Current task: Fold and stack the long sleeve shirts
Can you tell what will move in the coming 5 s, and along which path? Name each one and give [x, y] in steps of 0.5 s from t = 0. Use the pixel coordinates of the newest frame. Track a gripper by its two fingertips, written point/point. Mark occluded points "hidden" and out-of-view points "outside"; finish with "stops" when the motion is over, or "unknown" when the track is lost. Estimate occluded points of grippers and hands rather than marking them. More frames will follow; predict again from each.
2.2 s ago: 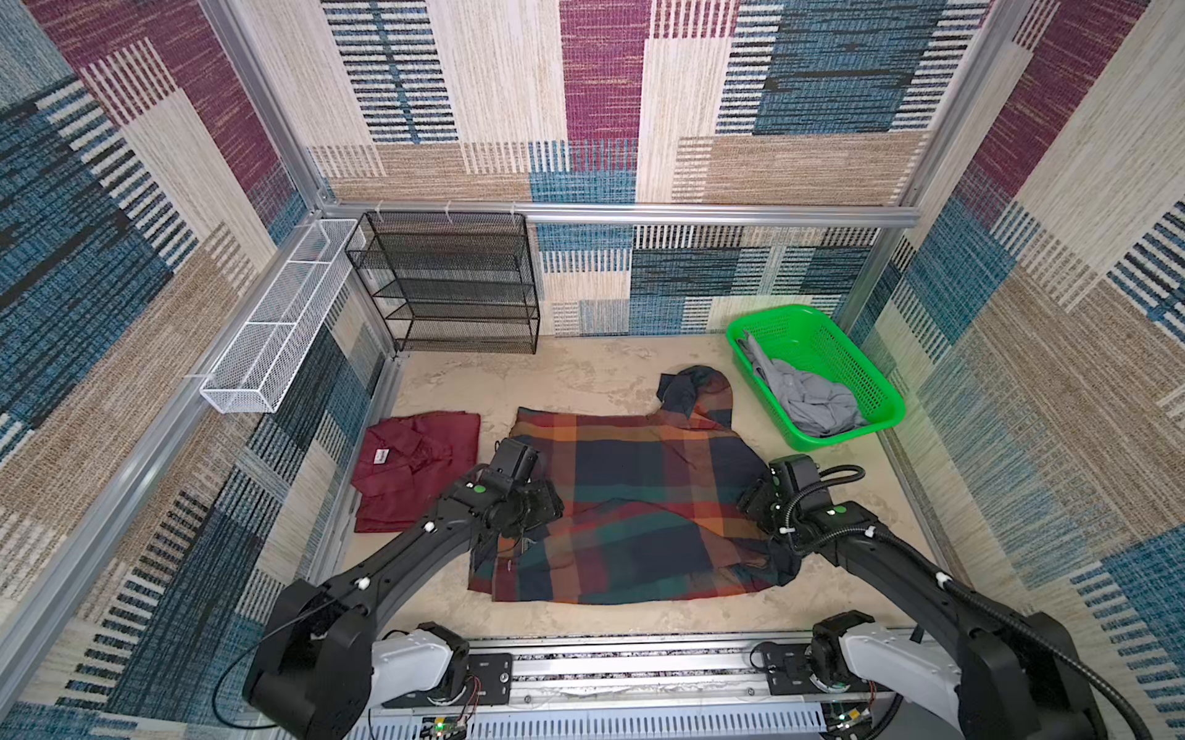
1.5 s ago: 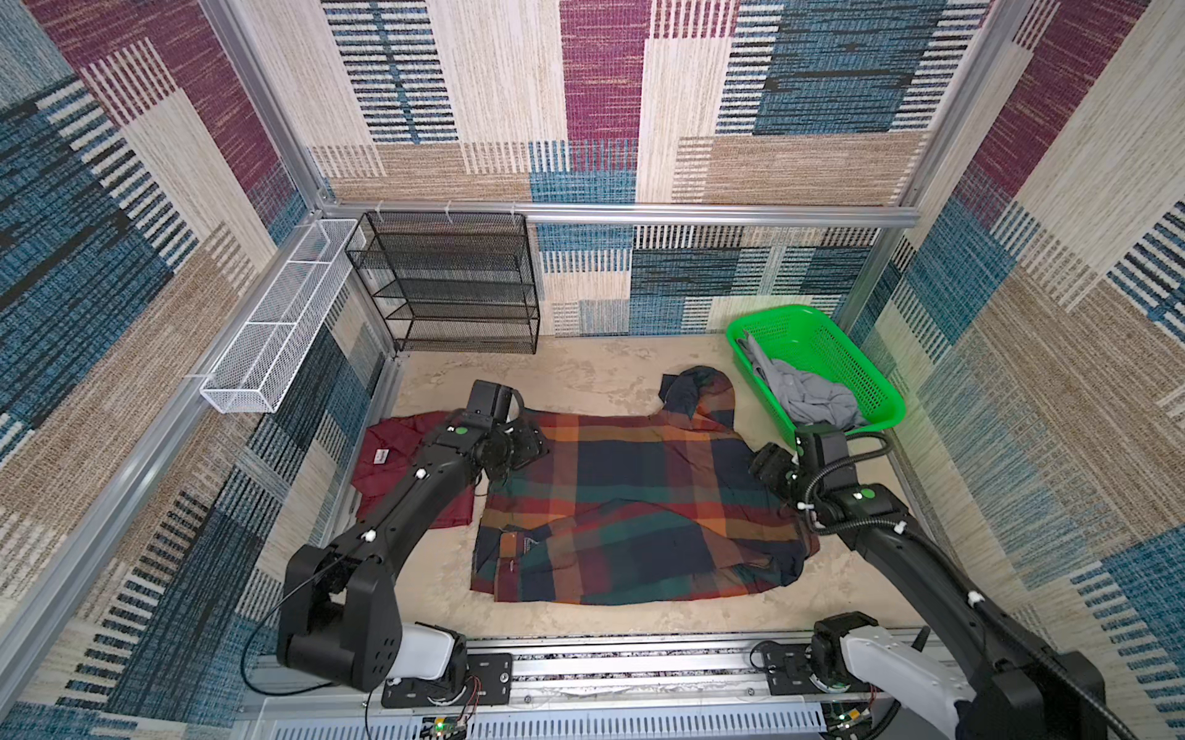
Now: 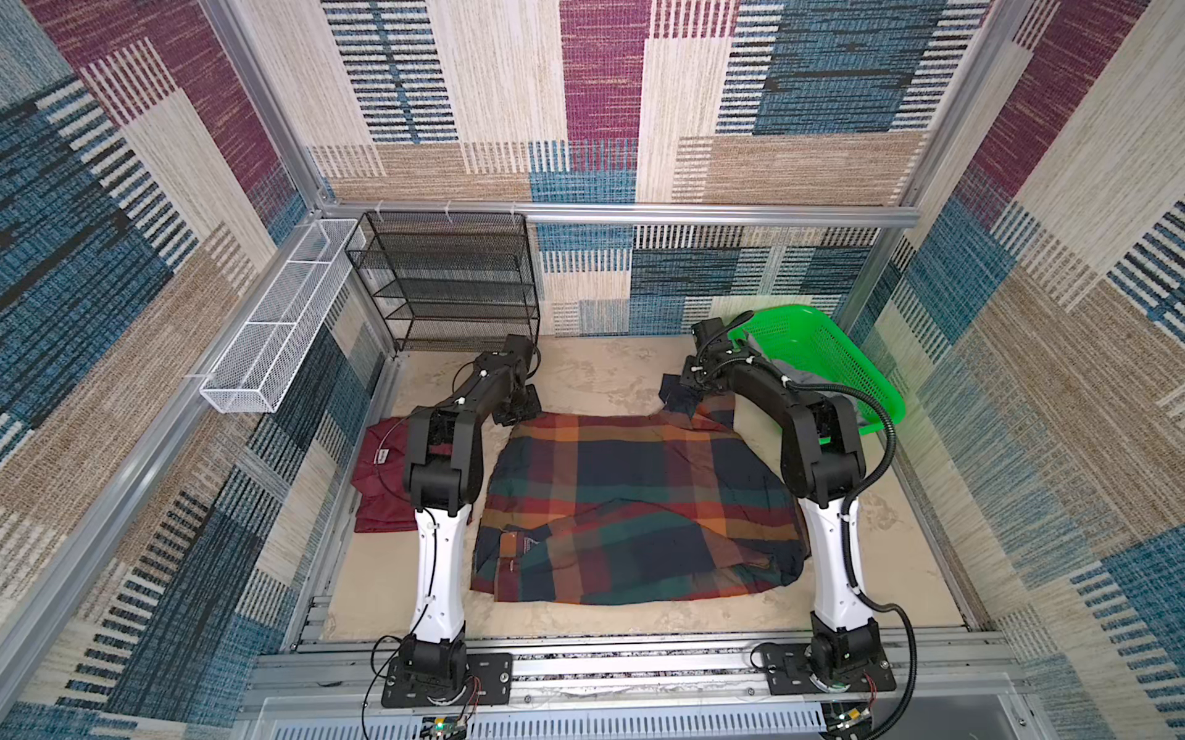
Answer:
plaid long sleeve shirt: [639, 505] [641, 498] [641, 501] [641, 522] stops
robot's left gripper: [515, 422]/[527, 419] [516, 409]/[517, 408] [506, 423]/[507, 422] [497, 466]/[498, 465] [500, 503]/[502, 502] [481, 499]/[501, 488] [469, 465]/[510, 447] [461, 466]/[507, 460] [456, 468]/[502, 463] stops
robot's right gripper: [690, 376]/[708, 381] [693, 352]/[693, 353] [706, 378]/[706, 378] [723, 434]/[723, 435] [731, 489]/[731, 489] [712, 513]/[738, 519] [711, 446]/[747, 454] [702, 450]/[714, 452] [680, 433]/[711, 438] [687, 463]/[700, 465] [703, 435]/[704, 435]

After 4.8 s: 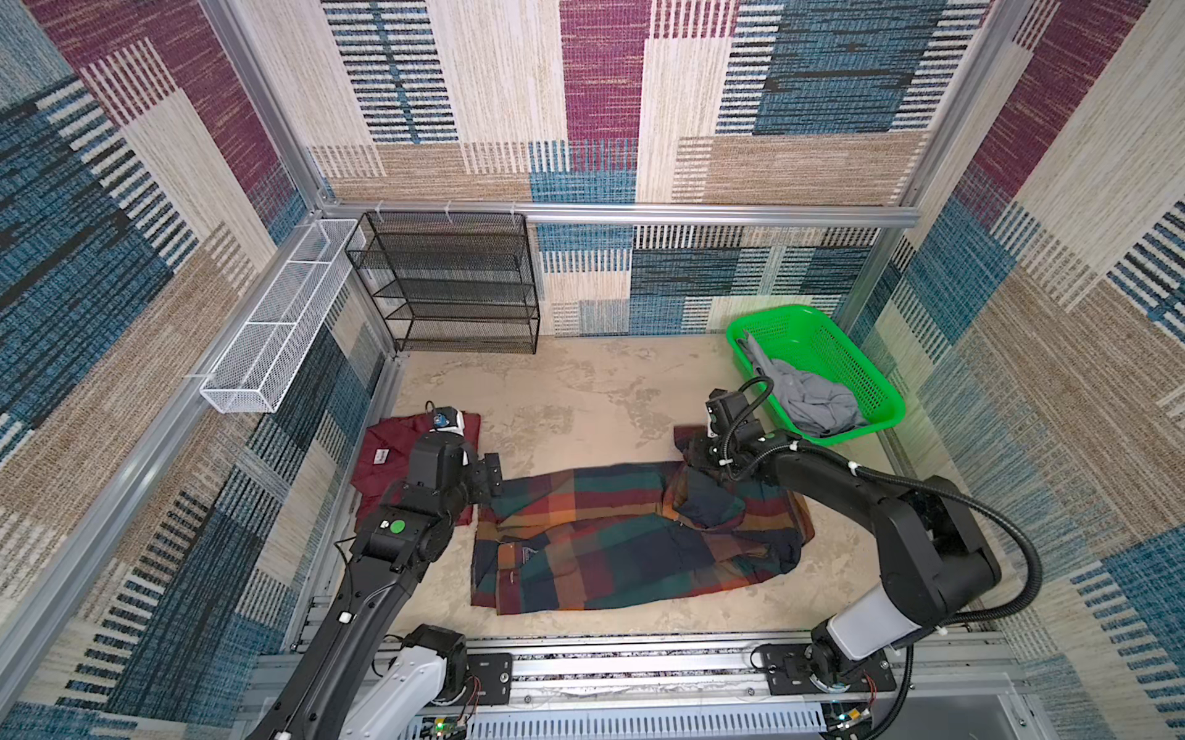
robot's right gripper: [695, 450]/[696, 451] [712, 452]/[726, 454] [702, 468]/[734, 473] [677, 477]/[694, 477] [726, 481]/[727, 481] [739, 517]/[761, 531] [706, 518]/[739, 529] [749, 475]/[750, 476] [740, 450]/[772, 463] [765, 444]/[790, 458] [778, 443]/[779, 443]

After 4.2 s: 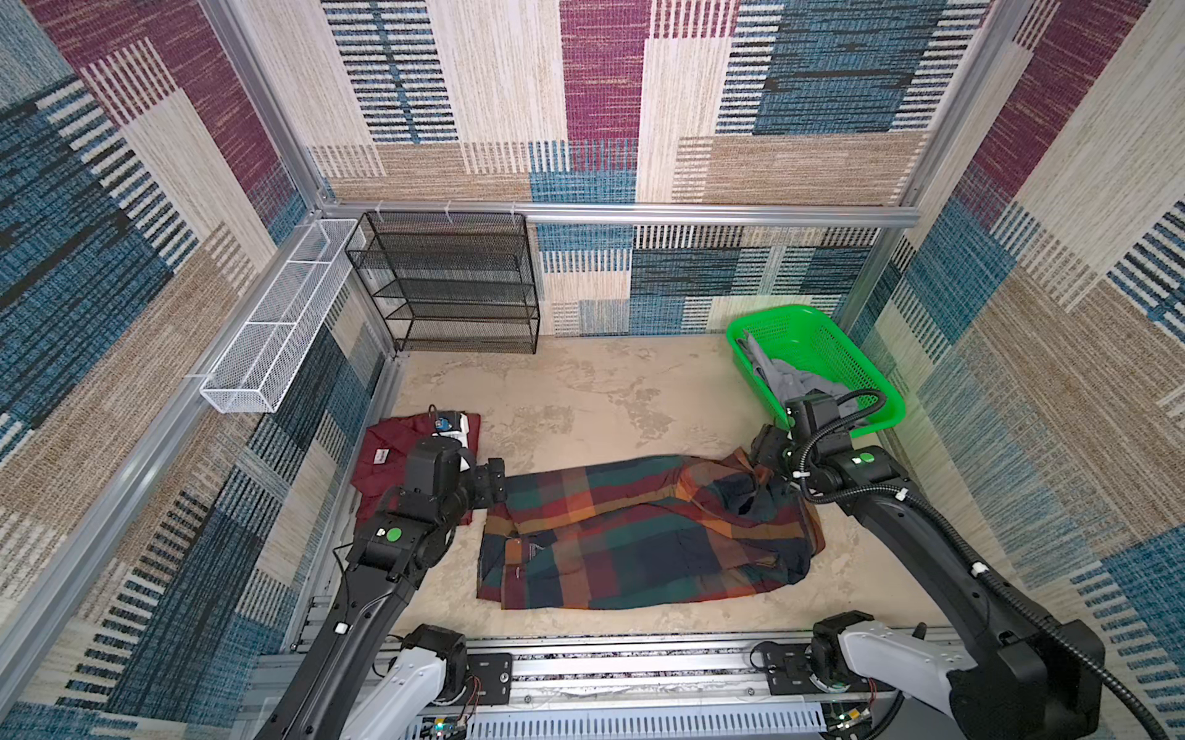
robot's left gripper: [456, 468]/[502, 464] [457, 468]/[503, 465] [461, 467]/[506, 464] [465, 465]/[510, 462] [489, 462]/[529, 461] [536, 483]/[569, 491] [552, 492]/[583, 508] [549, 494]/[581, 510] [551, 495]/[582, 512] [590, 493]/[616, 505] [658, 484]/[683, 499]
robot's right gripper: [755, 443]/[788, 458] [770, 446]/[771, 447] [814, 420]/[815, 421] [785, 440]/[785, 440] [759, 485]/[759, 485] [745, 443]/[751, 462] [746, 503]/[764, 518] [740, 536]/[753, 546] [737, 509]/[737, 510] [764, 484]/[764, 485] [830, 502]/[830, 502]

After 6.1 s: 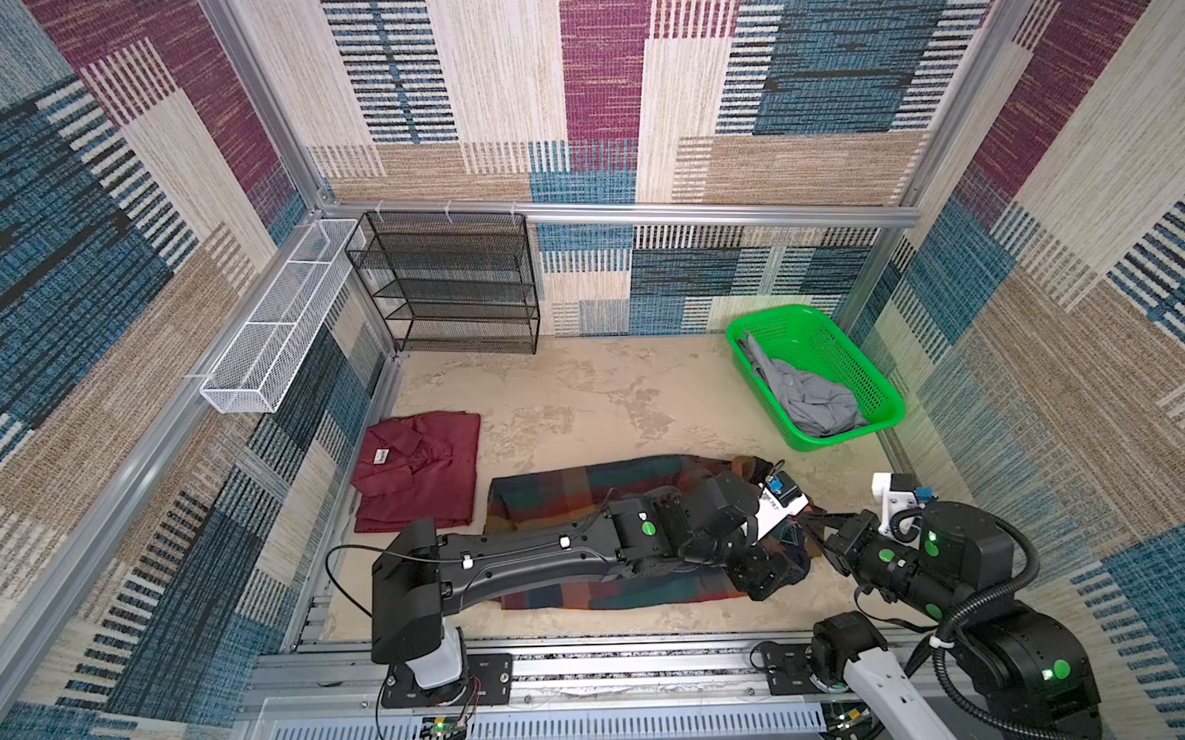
plaid long sleeve shirt: [652, 531] [653, 532] [654, 533] [660, 539] [660, 551] [658, 556] [657, 558] [657, 559] [656, 542] [655, 522] [654, 501]
robot's left gripper: [768, 533]/[800, 573] [772, 518]/[797, 544] [783, 520]/[786, 522] [786, 574]/[787, 576] [746, 649]/[746, 651] [724, 680]/[724, 682] [671, 602]/[687, 642] [547, 484]/[583, 485] [526, 474]/[548, 464] [520, 420]/[542, 411] [501, 412]/[539, 397]
robot's right gripper: [799, 516]/[799, 516] [800, 515]/[800, 516] [803, 513]/[803, 513] [824, 452]/[836, 467] [761, 463]/[774, 474] [743, 479]/[750, 485] [737, 482]/[742, 487] [739, 499]/[744, 503] [718, 455]/[722, 458] [708, 416]/[727, 431] [726, 440]/[762, 464]

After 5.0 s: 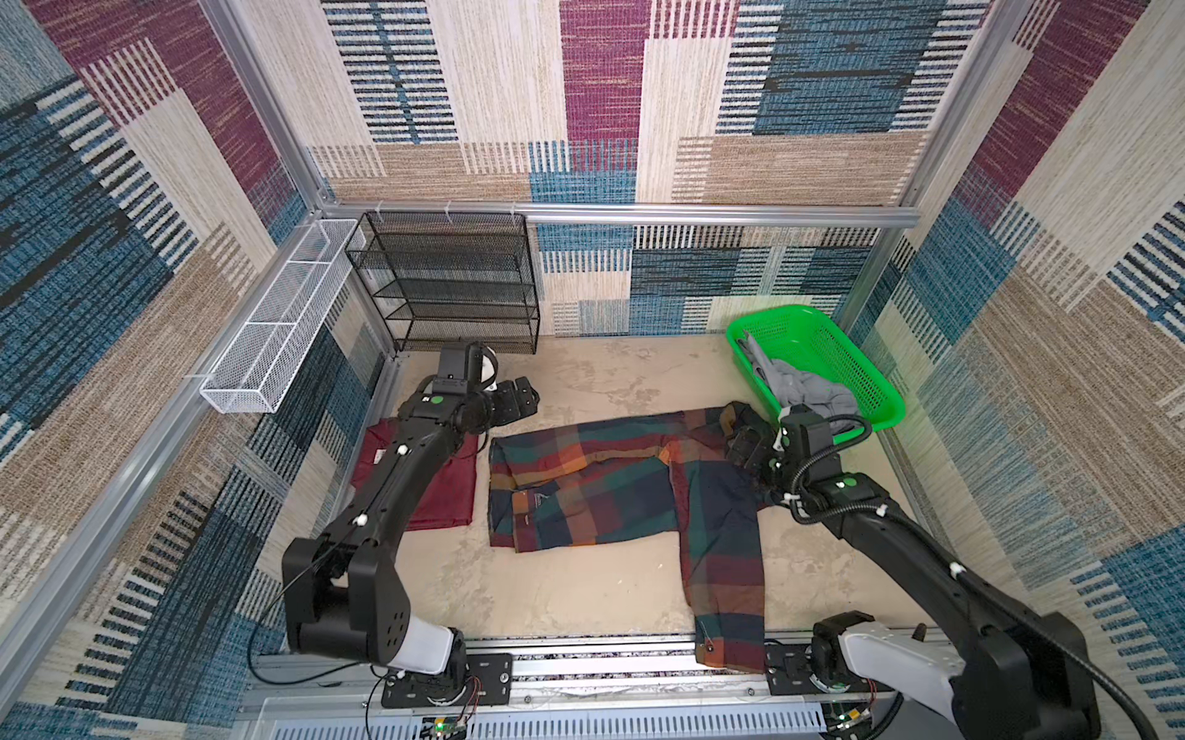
plaid long sleeve shirt: [654, 501] [654, 501] [654, 499] [646, 487] [638, 477] stops
robot's left gripper: [501, 412]/[539, 397] [496, 460]/[534, 447] [498, 467]/[535, 455] [498, 468]/[535, 456] [496, 468]/[533, 456] [502, 470]/[537, 457] [535, 473]/[565, 462] [611, 489]/[649, 504] [634, 470]/[680, 495] [642, 458]/[682, 474] [651, 465]/[659, 469]
robot's right gripper: [726, 440]/[762, 464] [734, 530]/[772, 555] [742, 578]/[753, 585] [719, 499]/[720, 499] [650, 434]/[651, 435] [580, 432]/[599, 432] [599, 440]/[627, 440] [618, 428]/[647, 431] [677, 379]/[705, 388] [720, 381]/[752, 389] [726, 388]/[757, 394]

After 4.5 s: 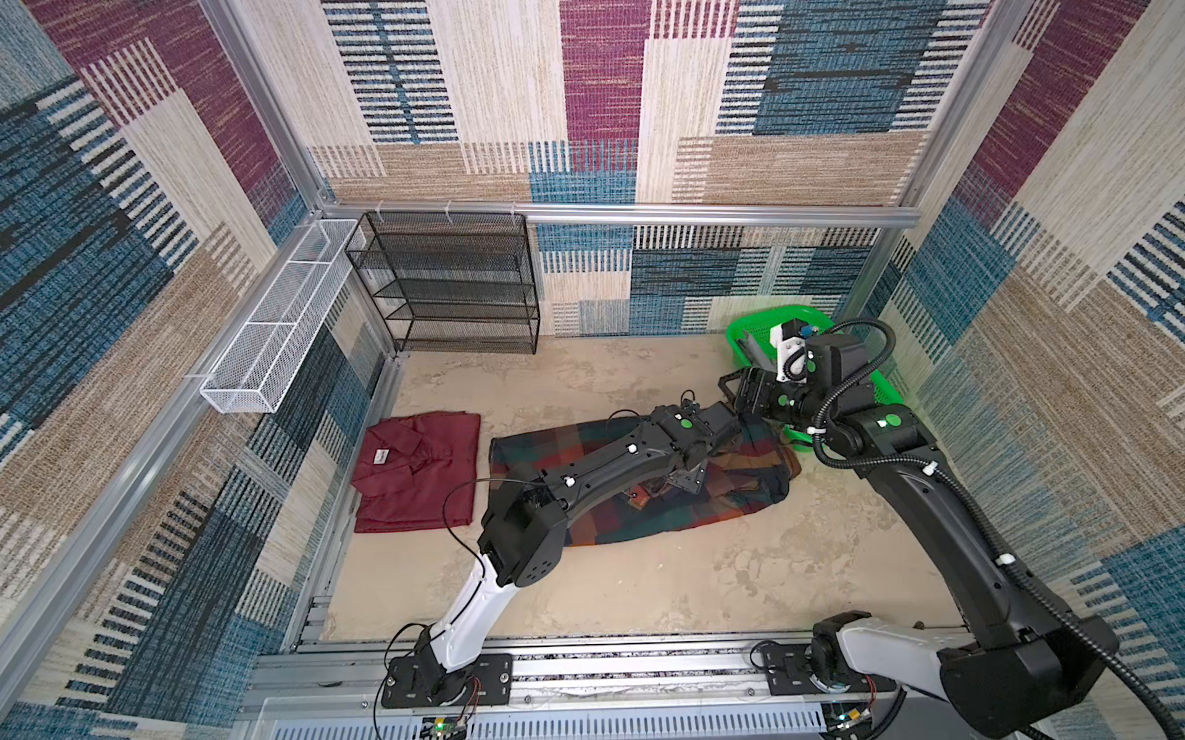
robot's left gripper: [642, 458]/[682, 474] [651, 465]/[659, 469] [658, 442]/[660, 442] [608, 443]/[609, 442] [565, 431]/[566, 430] [544, 446]/[545, 443] [520, 425]/[528, 410] [477, 449]/[502, 433] stops
robot's right gripper: [720, 381]/[752, 389] [726, 388]/[757, 394] [719, 409]/[750, 417] [698, 411]/[725, 423] [693, 414]/[719, 426] [698, 408]/[725, 419] [664, 419]/[689, 427] [571, 440]/[595, 441] [571, 451]/[598, 449] [581, 459]/[606, 457] [549, 461]/[574, 458]

